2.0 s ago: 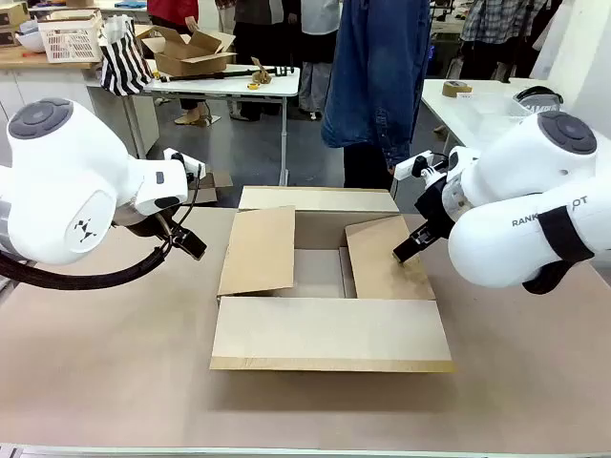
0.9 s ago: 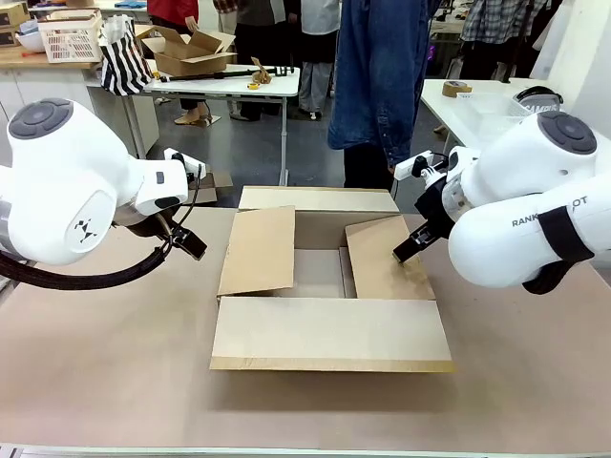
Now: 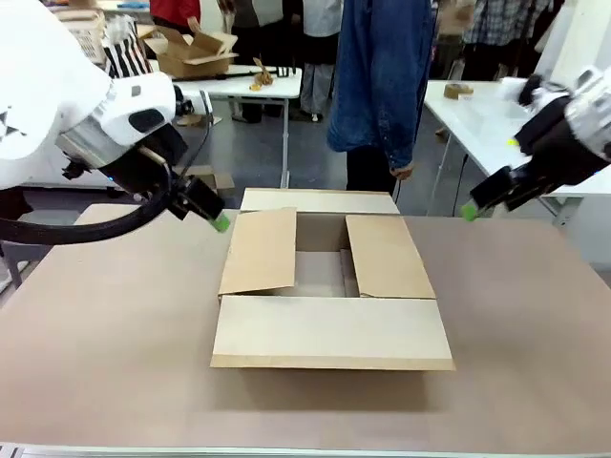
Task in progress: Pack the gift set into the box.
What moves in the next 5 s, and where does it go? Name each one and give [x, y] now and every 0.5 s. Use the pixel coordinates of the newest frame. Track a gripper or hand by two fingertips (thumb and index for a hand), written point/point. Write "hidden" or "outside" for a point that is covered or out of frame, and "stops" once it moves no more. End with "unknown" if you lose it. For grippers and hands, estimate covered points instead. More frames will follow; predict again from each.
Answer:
white marker with black cap: hidden hidden [537, 149] [537, 140] [537, 117] [537, 94] [499, 105] hidden hidden hidden hidden
hand on the left: [411, 174]/[404, 179] [471, 131]/[467, 139] [526, 124]/[521, 133] [547, 136]/[540, 143] [545, 114]/[540, 122] [544, 92]/[540, 101] [509, 99]/[503, 108] [502, 112]/[496, 118] [500, 114]/[495, 120] [504, 102]/[498, 110] [516, 95]/[508, 105]
robot's left gripper: [221, 226]/[184, 213] [223, 227]/[186, 217] [178, 158]/[171, 194] [163, 131]/[162, 179] [159, 129]/[159, 177] [265, 163]/[230, 196] [301, 219]/[253, 227] [307, 221]/[259, 230] [309, 244]/[261, 237] [302, 255]/[259, 240] [296, 250]/[254, 233]
robot's right gripper: [506, 204]/[466, 211] [503, 206]/[465, 204] [496, 186]/[492, 139] [498, 178]/[506, 120] [504, 175]/[511, 116] stops

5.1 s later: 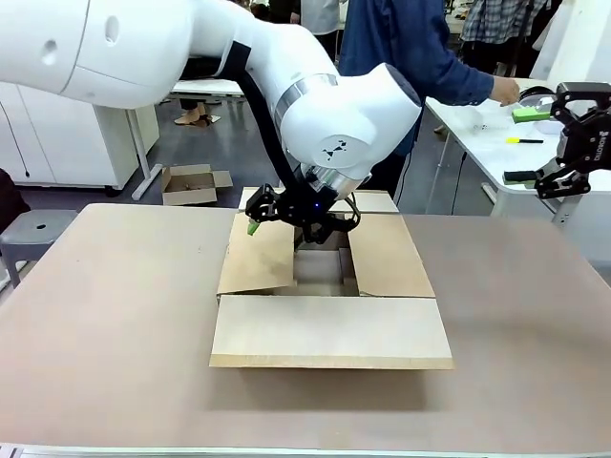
yellow and black highlighter: [525, 140] [525, 139] [526, 138] [524, 118] [512, 104] [502, 98] [494, 115] hidden hidden hidden hidden
hand on the left: [518, 94]/[511, 104] [524, 112]/[517, 119] [530, 129]/[523, 133] [535, 110]/[527, 117] [526, 96]/[518, 105] [513, 94]/[505, 101] [503, 111]/[496, 117] [503, 114]/[496, 120] [504, 114]/[497, 120] outside outside
robot's left gripper: [293, 248]/[252, 231] [283, 232]/[240, 214] [277, 219]/[231, 205] [254, 220]/[206, 212] [225, 220]/[173, 222] [209, 215]/[159, 227] [196, 225]/[149, 242] stops
robot's right gripper: [504, 176]/[511, 117] [505, 176]/[511, 117] [505, 176]/[512, 117] [505, 176]/[512, 117] [505, 176]/[512, 117] [505, 176]/[512, 117] [505, 176]/[512, 117] [505, 176]/[512, 117] [469, 159]/[461, 108] [387, 217]/[353, 207] [389, 217]/[345, 223]

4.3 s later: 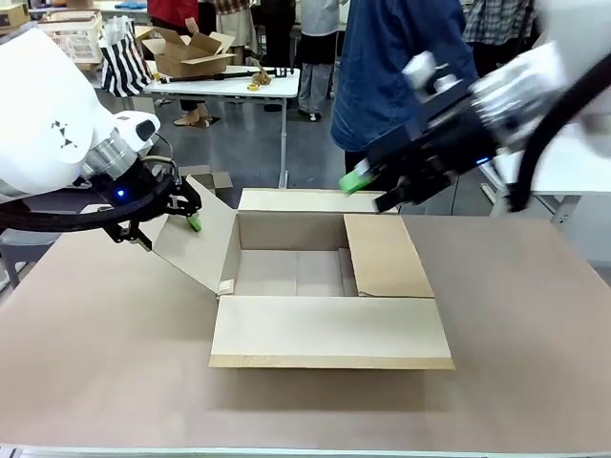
hand on the left: outside outside [558, 101]/[553, 110] outside outside outside [533, 81]/[526, 94] outside outside outside outside
robot's right gripper: [375, 212]/[342, 193] [391, 215]/[353, 210] [390, 231]/[346, 247] [375, 248]/[331, 262] [386, 238]/[342, 252] [396, 241]/[353, 257] [411, 221]/[366, 236] [432, 211]/[384, 224] [462, 204]/[412, 216] [459, 205]/[409, 217] [491, 208]/[440, 208]

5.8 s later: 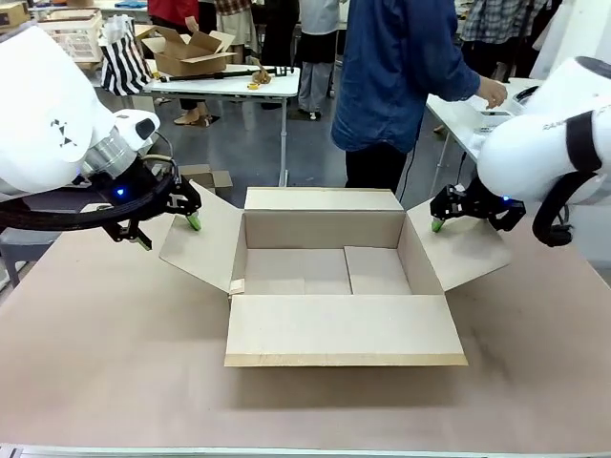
grey CAMPUS pouch: [538, 103] [538, 103] [538, 103] [538, 102] [536, 94] [521, 80] [492, 94] [491, 100] stops
hand on the left: [505, 95]/[495, 107] [515, 95]/[506, 104] [524, 95]/[517, 101] [535, 91]/[529, 97] [543, 74]/[539, 84] [525, 64]/[517, 74] [494, 79]/[486, 89] [487, 92]/[480, 100] [484, 97]/[476, 107] [461, 126]/[453, 135] [437, 155]/[429, 163]

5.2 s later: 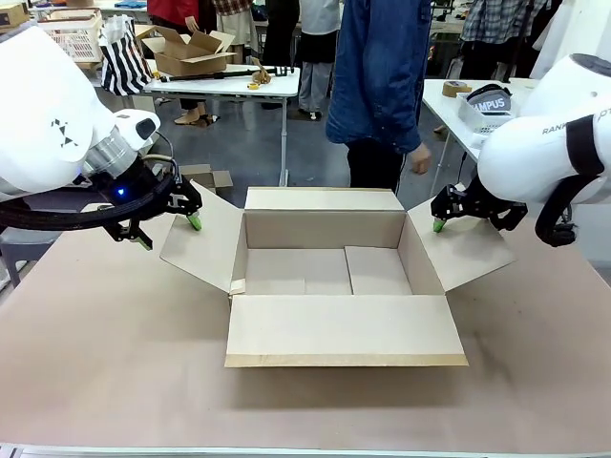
white plastic basket: [491, 114] [491, 114] [491, 114] [491, 114] [485, 106] [480, 97] [464, 93] [405, 103] [361, 125] [338, 176] [334, 223]
grey CAMPUS pouch: [490, 102] [490, 102] [490, 102] [490, 102] [489, 95] [488, 88] [477, 84] [425, 93] [390, 113] [375, 163] [371, 209]
white digital display device: [495, 117] [495, 117] [495, 117] hidden hidden hidden hidden [365, 112] [342, 125] [316, 173] [311, 218]
yellow and black highlighter: hidden hidden hidden hidden hidden hidden hidden hidden hidden [288, 188] [287, 222]
white marker with black cap: hidden hidden hidden hidden hidden hidden hidden hidden hidden [279, 189] [277, 223]
hand on the left: [428, 166]/[420, 174] [426, 168]/[418, 176] [458, 151]/[450, 159] [502, 110]/[495, 119] [491, 102]/[485, 111] [480, 93]/[474, 103] [453, 86]/[447, 97] [360, 85]/[355, 98] [298, 94]/[288, 107] [267, 137]/[252, 149] [260, 189]/[246, 203]
hand on the right: outside outside outside outside outside outside [458, 67]/[471, 67] [426, 76]/[442, 81] [408, 96]/[426, 110] [400, 143]/[419, 162] [397, 188]/[414, 205]

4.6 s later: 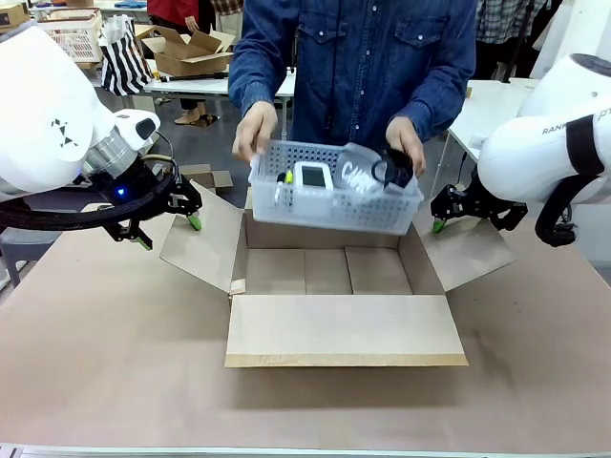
white plastic basket: [335, 189] [333, 231] [332, 257] [331, 262] stops
grey CAMPUS pouch: [373, 176] [370, 217] [369, 247] [368, 256] stops
white digital display device: [313, 186] [311, 227] [310, 255] [310, 264] stops
yellow and black highlighter: [288, 188] [287, 230] [287, 258] [287, 268] stops
white marker with black cap: [279, 189] [276, 232] [277, 259] [278, 269] stops
hand on the left: [263, 149]/[247, 161] [259, 199]/[246, 214] [265, 225]/[248, 243] [272, 201]/[258, 218] [276, 172]/[271, 185] [274, 203]/[267, 214] [278, 204]/[271, 214] [281, 205]/[274, 215] [286, 206]/[279, 216] stops
hand on the right: [398, 156]/[418, 175] [396, 196]/[413, 213] [391, 220]/[407, 238] [393, 195]/[404, 218] [398, 164]/[402, 184] [387, 196]/[396, 201] [391, 198]/[400, 204] [396, 200]/[403, 207] [404, 200]/[409, 208] [417, 198]/[422, 206] [406, 209]/[413, 215]
robot's left gripper: [197, 227]/[151, 245] [197, 227]/[151, 245] [197, 227]/[151, 245] [197, 227]/[151, 245] [197, 227]/[151, 245] [197, 227]/[151, 245] [197, 227]/[151, 245] [197, 227]/[151, 245] [198, 225]/[152, 244] [167, 139]/[130, 185] [148, 130]/[126, 187]
robot's right gripper: [480, 238]/[437, 228] [480, 238]/[437, 228] [480, 238]/[437, 228] [480, 238]/[437, 228] [480, 238]/[437, 228] [480, 238]/[437, 228] [480, 238]/[437, 228] [480, 238]/[437, 228] [482, 233]/[438, 222] [568, 182]/[546, 142] [571, 200]/[560, 149]

